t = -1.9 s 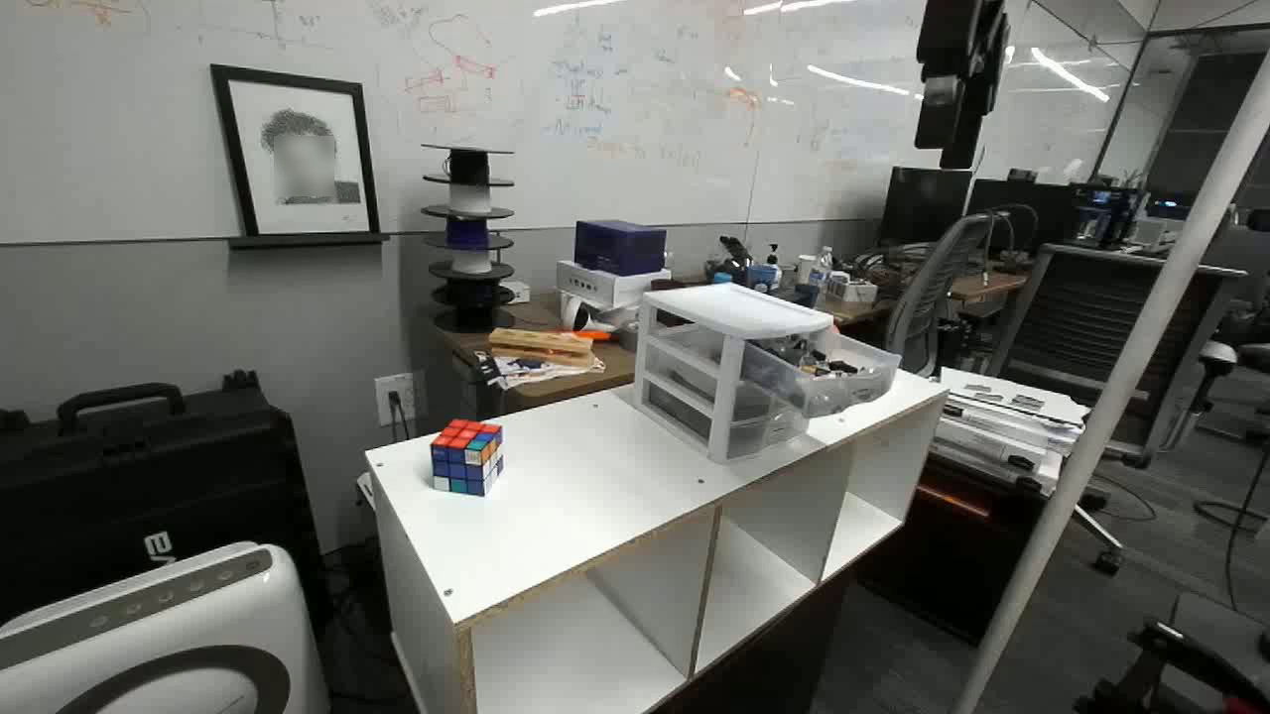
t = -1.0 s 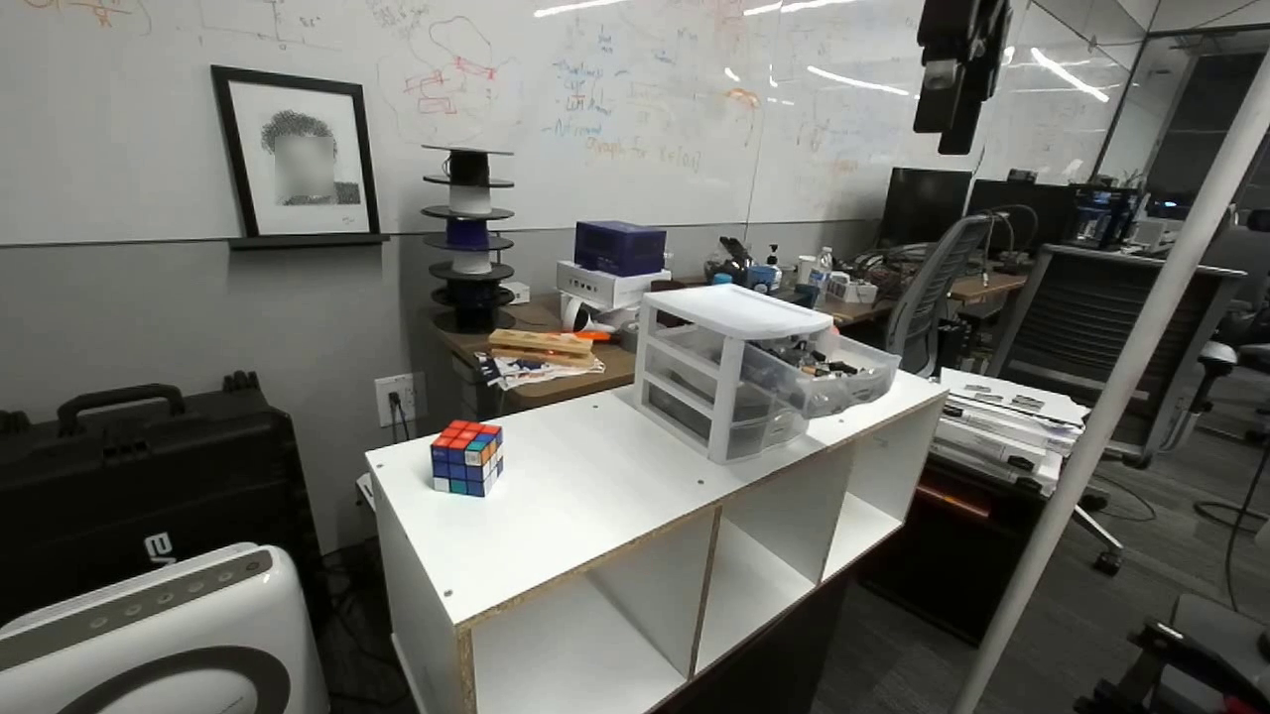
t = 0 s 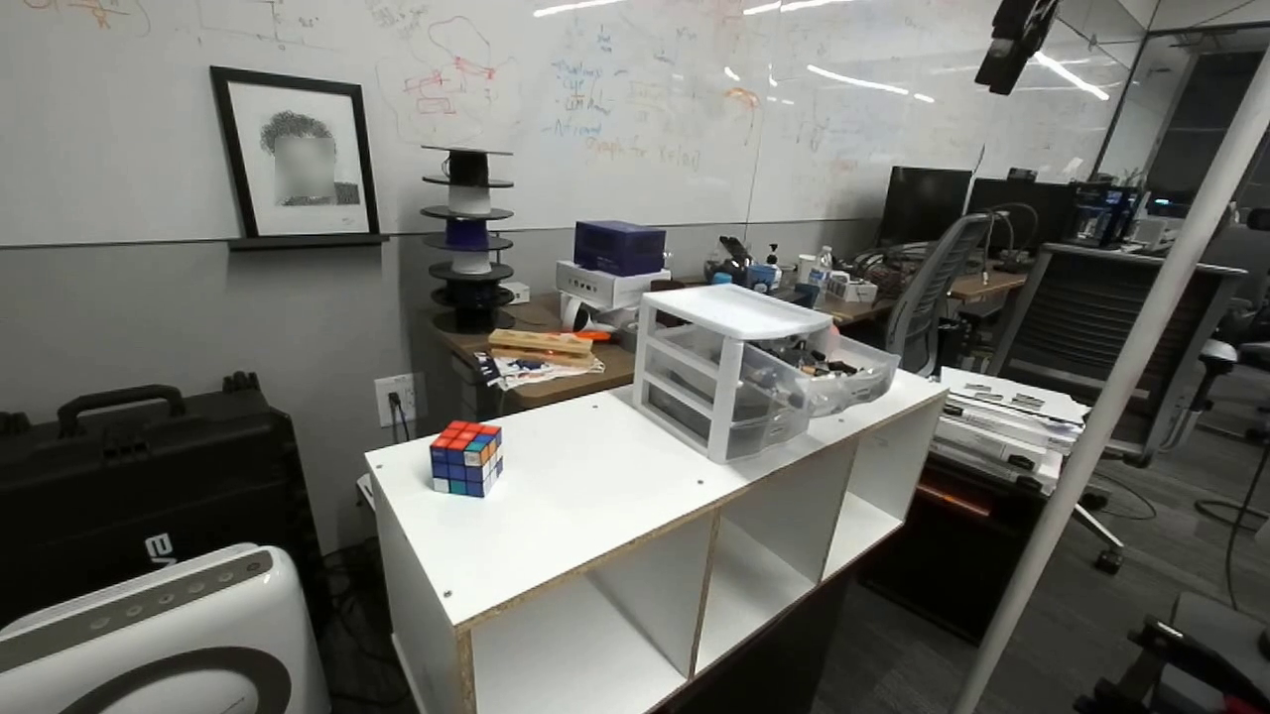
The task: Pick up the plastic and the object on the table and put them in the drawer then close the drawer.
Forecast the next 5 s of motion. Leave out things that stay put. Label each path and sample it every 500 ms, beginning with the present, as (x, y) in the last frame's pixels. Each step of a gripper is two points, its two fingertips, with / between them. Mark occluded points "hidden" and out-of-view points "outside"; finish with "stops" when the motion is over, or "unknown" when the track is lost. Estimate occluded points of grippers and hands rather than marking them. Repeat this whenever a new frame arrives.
gripper: (1000, 93)/(988, 87) (996, 160)/(993, 154) (997, 152)/(995, 145) (982, 196)/(978, 194) (972, 280)/(977, 287) (927, 333)/(936, 347) (847, 354)/(856, 373) (820, 352)/(828, 374) (808, 358)/(812, 378) (798, 373)/(800, 386) (799, 377)/(800, 381)

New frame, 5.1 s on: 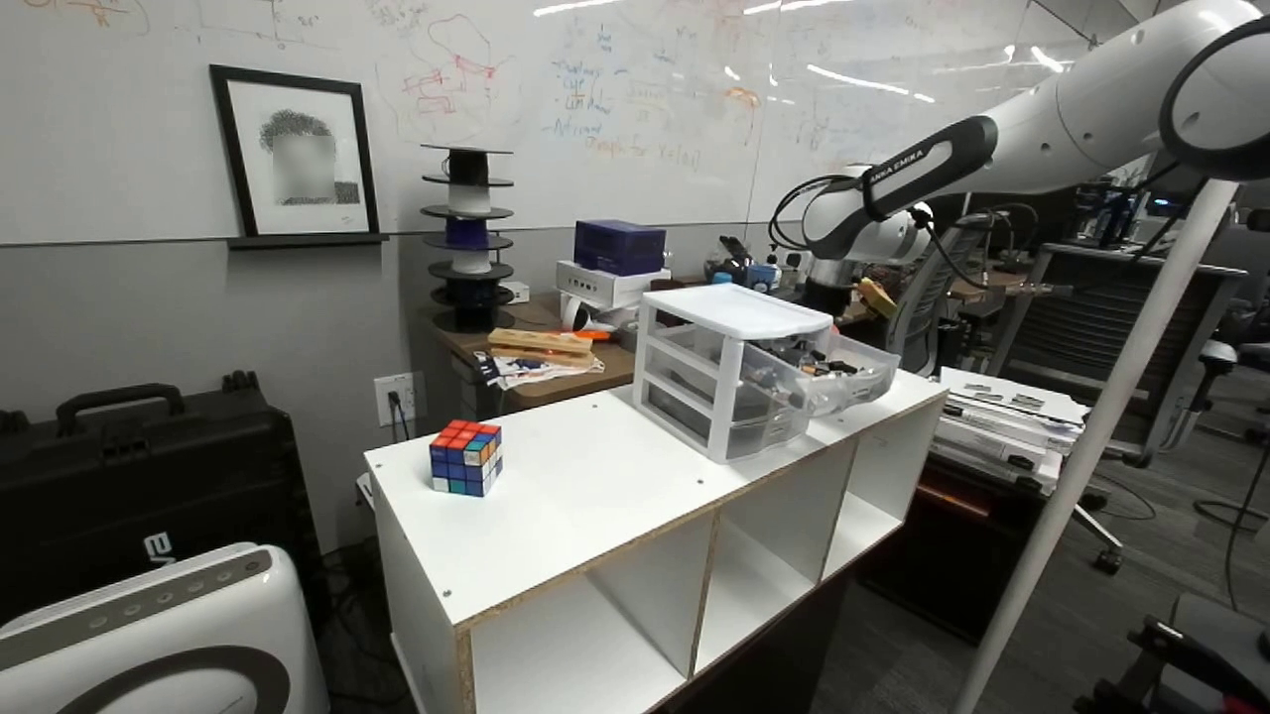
small dark tool: hidden hidden hidden (855, 301) (906, 309) (894, 333) (872, 343) (854, 346) (844, 356) (834, 366) (833, 367)
gripper: (799, 377)/(800, 381) (807, 375)/(806, 379) (822, 340)/(820, 343) (862, 303)/(860, 306) (923, 310)/(924, 313) (909, 338)/(910, 342) (877, 346)/(879, 349) (856, 345)/(858, 349) (853, 308)/(856, 318) (906, 240)/(894, 232) (952, 241)/(924, 224)

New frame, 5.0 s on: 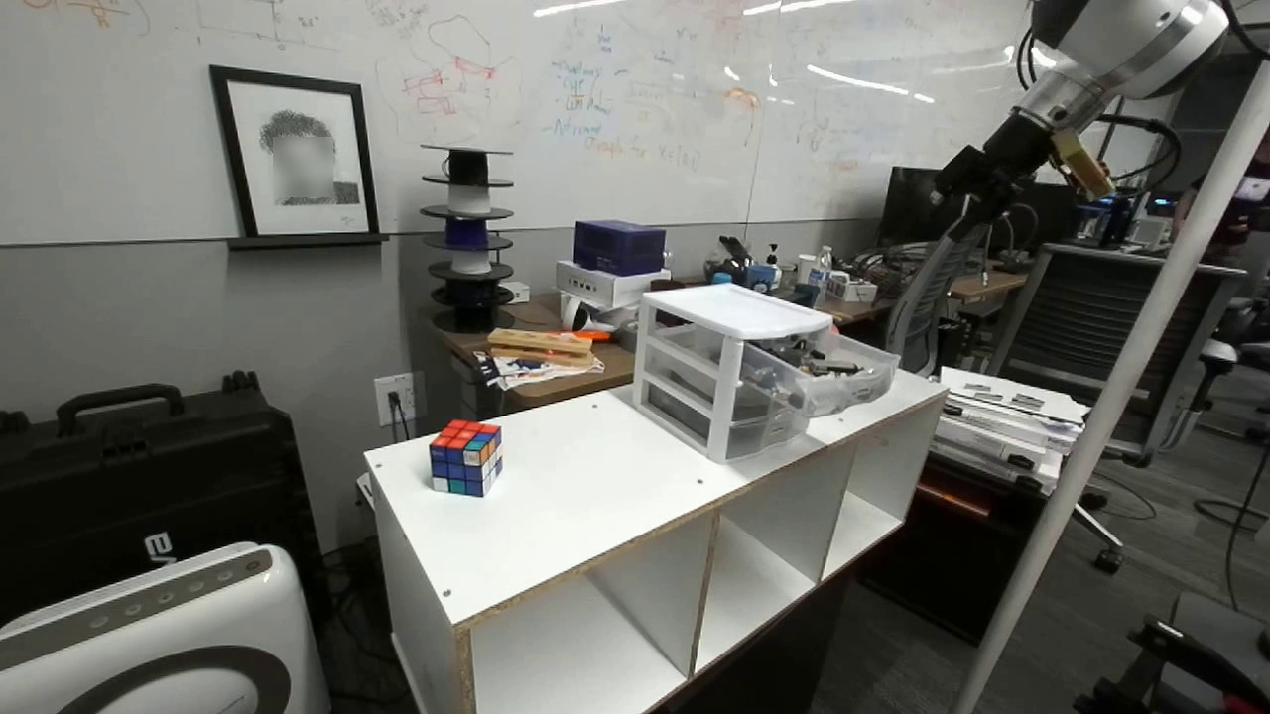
clear and green plastic bag: hidden hidden hidden hidden hidden hidden hidden hidden hidden (855, 339) (849, 288)
gripper: (952, 241)/(924, 224) (928, 295)/(890, 272) (898, 329)/(856, 304) (892, 344)/(845, 319) (912, 365)/(862, 343) (914, 377)/(863, 357) (903, 391)/(859, 375) (885, 382)/(870, 377) (884, 377)/(883, 377) (865, 335)/(865, 334) (856, 280)/(856, 280)

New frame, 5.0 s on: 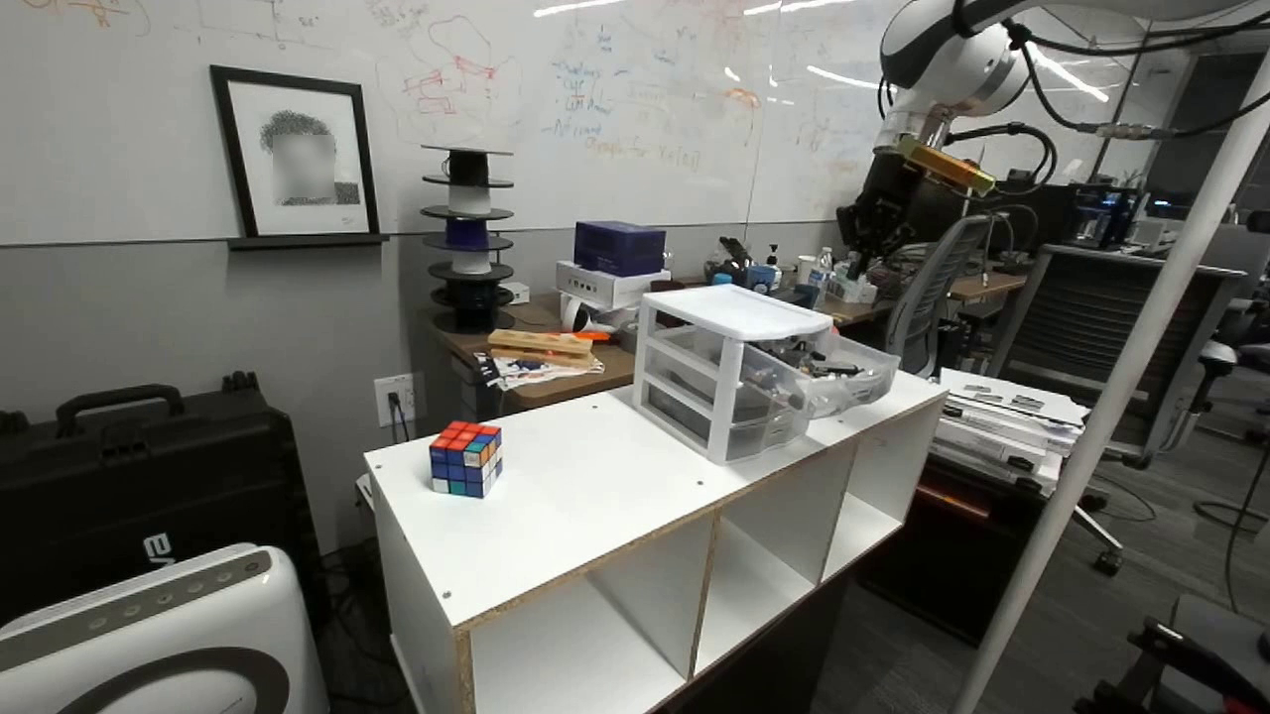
clear and green plastic bag: (849, 288) (875, 275) (903, 301) (869, 320) (839, 347) (815, 361) (806, 362) stops
gripper: (856, 280)/(856, 280) (881, 274)/(880, 274) (934, 301)/(934, 301) (872, 321)/(871, 321) (849, 355)/(849, 355) (822, 361)/(821, 360) (831, 344)/(819, 333) (930, 339)/(927, 321) (985, 372)/(975, 379) (939, 418)/(934, 431) (898, 420)/(898, 422)

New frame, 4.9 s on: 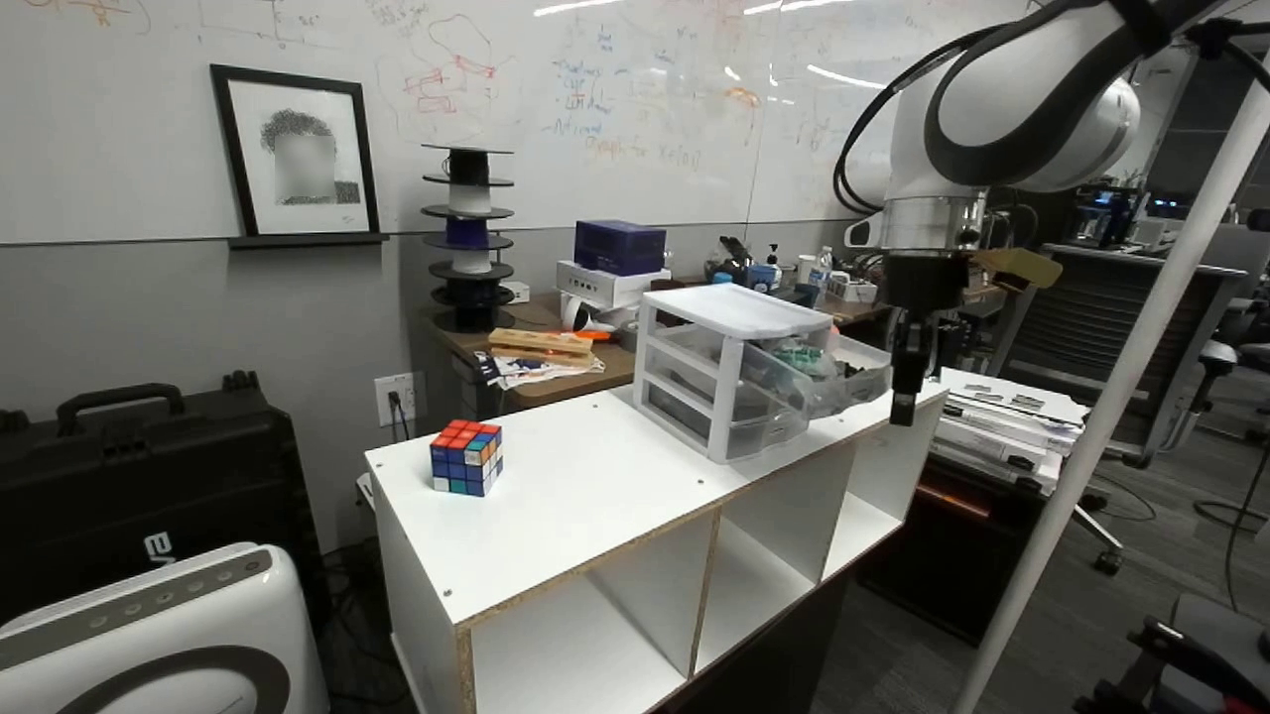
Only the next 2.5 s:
clear plastic drawer: (820, 371) (791, 361) (750, 345) (739, 342) stops
small dark tool: (831, 367) (805, 359) hidden hidden hidden hidden
clear and green plastic bag: (804, 363) (780, 353) (742, 341) (731, 338) stops
gripper: (901, 421)/(901, 425) (871, 403)/(871, 405) (820, 371)/(820, 373) (804, 367)/(804, 368) (822, 368)/(822, 369) (922, 326)/(922, 326)

